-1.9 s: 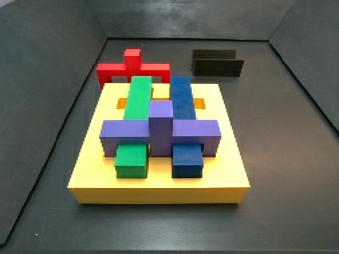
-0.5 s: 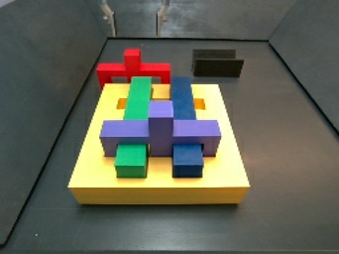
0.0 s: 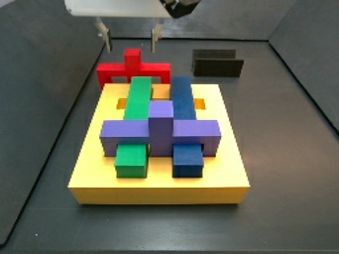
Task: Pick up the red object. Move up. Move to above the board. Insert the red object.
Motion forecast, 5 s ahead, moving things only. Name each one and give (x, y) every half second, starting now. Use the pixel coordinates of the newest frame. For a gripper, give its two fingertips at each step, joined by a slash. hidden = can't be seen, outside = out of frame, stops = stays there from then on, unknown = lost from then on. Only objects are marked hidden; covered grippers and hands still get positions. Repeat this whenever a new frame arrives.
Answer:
red three-legged block: (133, 73) (133, 73) (133, 73) (133, 73) (133, 73) (133, 73) (132, 71) (130, 69) (129, 66) (128, 61) (124, 37)
robot gripper: (110, 52)/(153, 53) (110, 62)/(151, 63) (109, 64)/(151, 65) (109, 66)/(150, 67) (109, 66)/(149, 68) (110, 66)/(148, 67) (115, 64)/(144, 65) (121, 63)/(140, 63) (120, 60)/(139, 60) (117, 54)/(137, 54) (114, 38)/(135, 38)

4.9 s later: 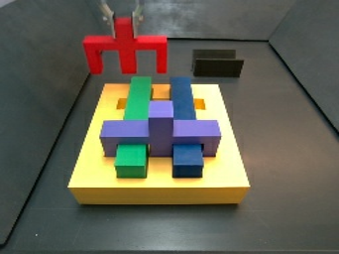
red three-legged block: (126, 46) (119, 3) (141, 0) (159, 0) (162, 10) (163, 35) (165, 60) (165, 61) (161, 63) (161, 72) (161, 75)
robot gripper: (114, 38)/(135, 38) outside outside outside outside outside (151, 51)/(179, 50) (151, 52)/(178, 51) (148, 55)/(175, 55) (148, 64)/(174, 64) (148, 67)/(174, 67)

